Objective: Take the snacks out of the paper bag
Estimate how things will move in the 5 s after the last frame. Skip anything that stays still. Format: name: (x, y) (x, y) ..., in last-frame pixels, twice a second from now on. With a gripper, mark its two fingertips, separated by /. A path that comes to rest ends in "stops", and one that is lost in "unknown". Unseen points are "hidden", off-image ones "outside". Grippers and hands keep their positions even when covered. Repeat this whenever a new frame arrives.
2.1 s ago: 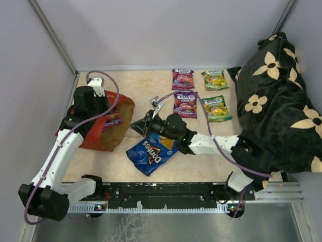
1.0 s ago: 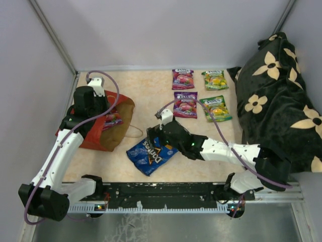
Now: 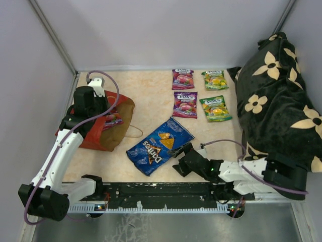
blue Doritos bag: (159, 146) (155, 143) (152, 141) (148, 127) (148, 101) (142, 81) (145, 88) (143, 102) (142, 103) (141, 101) (148, 96)
left gripper: (107, 111)/(109, 109) (107, 112)/(109, 110) (104, 115)/(106, 113) (104, 118)/(106, 116) (105, 125)/(107, 123) (107, 131)/(109, 129) (108, 133)/(110, 131) stops
right gripper: (170, 153)/(175, 168) (151, 143)/(159, 161) (149, 148)/(153, 153) (143, 127)/(146, 131) (141, 98)/(143, 102) (133, 77)/(135, 81) (131, 89)/(134, 96) (116, 76)/(132, 80) (145, 99)/(149, 102) (153, 96)/(156, 98) (166, 83)/(169, 85)

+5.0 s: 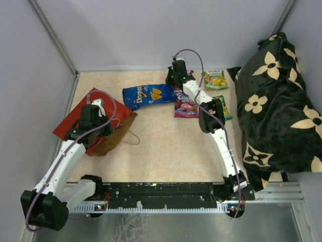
blue Doritos bag: (149, 96) (149, 96) (148, 95) (146, 92) (147, 91) (146, 89) (143, 87) (139, 83) stops
left gripper: (110, 134)/(112, 132) (110, 134)/(112, 132) (104, 116)/(101, 98) (95, 89)/(110, 80) (123, 81)/(124, 67) (122, 88)/(125, 86) (121, 85)/(124, 84) (117, 82)/(120, 80) (122, 78)/(120, 63) (114, 90)/(107, 70) (115, 113)/(107, 92)
right gripper: (168, 82)/(170, 84) (128, 88)/(135, 92) (133, 95)/(140, 102) (137, 93)/(145, 97) (151, 82)/(158, 84) (165, 81)/(167, 83) (165, 90)/(167, 92) (161, 88)/(163, 89) (157, 83)/(166, 86) (156, 89)/(164, 97) (142, 115)/(149, 120)

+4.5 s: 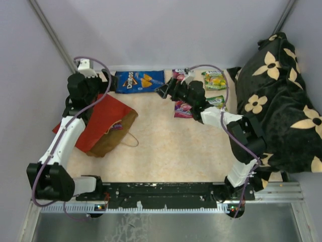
purple Fox's berries packet: (109, 122) (109, 122) (109, 122) (109, 122) (109, 121) (109, 121) (111, 124) (134, 132) (164, 143) (175, 147) (176, 146)
left gripper: (113, 91)/(106, 71) (115, 114)/(108, 94) (115, 129)/(110, 112) (109, 127)/(111, 125) (104, 118)/(106, 116) (97, 113)/(99, 111) (100, 117)/(102, 115) (103, 118)/(105, 116) (104, 118)/(107, 116) stops
right gripper: (156, 90)/(164, 97) (141, 117)/(148, 121) (130, 133)/(136, 137) (122, 128)/(129, 137) (114, 126)/(115, 139) (114, 125)/(116, 136) (117, 126)/(119, 131) (139, 132)/(141, 135) (170, 143)/(173, 149) (178, 149)/(185, 153) (173, 149)/(183, 147)

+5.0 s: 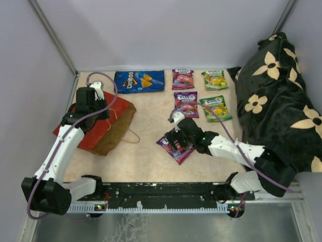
red paper bag: (97, 123) (97, 123) (97, 123) (97, 123) (99, 124) (110, 128) (112, 129) (113, 129) (112, 128) (105, 124) (106, 126)
purple Fox's berries packet: (176, 146) (182, 144) (186, 141) stops
left gripper: (106, 118)/(109, 117) (107, 119)/(109, 117) (107, 119)/(109, 117) (107, 118)/(110, 117) (113, 117)/(115, 115) (124, 120)/(126, 118) (123, 123)/(126, 121) (121, 126)/(123, 124) (119, 127)/(122, 125) (117, 127)/(120, 125) (114, 127)/(117, 125)
right gripper: (173, 149)/(183, 147) (174, 145)/(183, 148) (174, 141)/(183, 146) (168, 135)/(177, 141) (140, 123)/(147, 132) (121, 127)/(124, 136) (122, 129)/(125, 136) (122, 127)/(123, 134) (118, 131)/(120, 141) (107, 128)/(109, 137) (112, 130)/(115, 136)

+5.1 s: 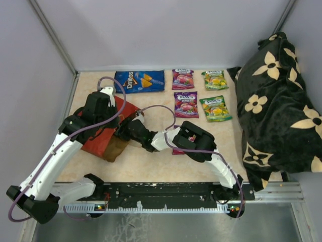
teal Fox's packet: hidden hidden hidden hidden (133, 135) (147, 147) (145, 170) (144, 170) (144, 170) (142, 171) (141, 169)
left gripper: (114, 127)/(116, 125) (114, 127)/(116, 125) (112, 125)/(115, 123) (110, 123)/(113, 121) (108, 122)/(111, 120) (106, 121)/(108, 119) (104, 121)/(107, 119) (107, 126)/(110, 124) stops
right gripper: (114, 131)/(117, 136) (112, 134)/(114, 138) (118, 131)/(120, 135) (124, 129)/(126, 131) (135, 129)/(137, 131) (140, 133)/(149, 138) (144, 135)/(159, 135) (161, 159)/(169, 160) (156, 165)/(164, 169) (153, 161)/(159, 165) (152, 156)/(154, 158)

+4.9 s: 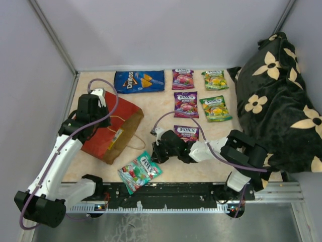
teal Fox's packet: (140, 172) (147, 150) (176, 150) (206, 149) (218, 150) (218, 149) (218, 147) stops
left gripper: (107, 127)/(110, 125) (107, 125)/(109, 123) (111, 122)/(113, 119) (115, 119)/(117, 116) (118, 118)/(120, 115) (119, 119)/(121, 116) (120, 119)/(122, 117) (119, 121)/(121, 118) stops
right gripper: (152, 158)/(154, 161) (149, 138)/(151, 140) (175, 137)/(177, 139) (200, 136)/(203, 137) (210, 135)/(216, 137) (209, 133)/(220, 138) (212, 117)/(222, 126) (215, 121)/(220, 131) (211, 141)/(220, 151) stops

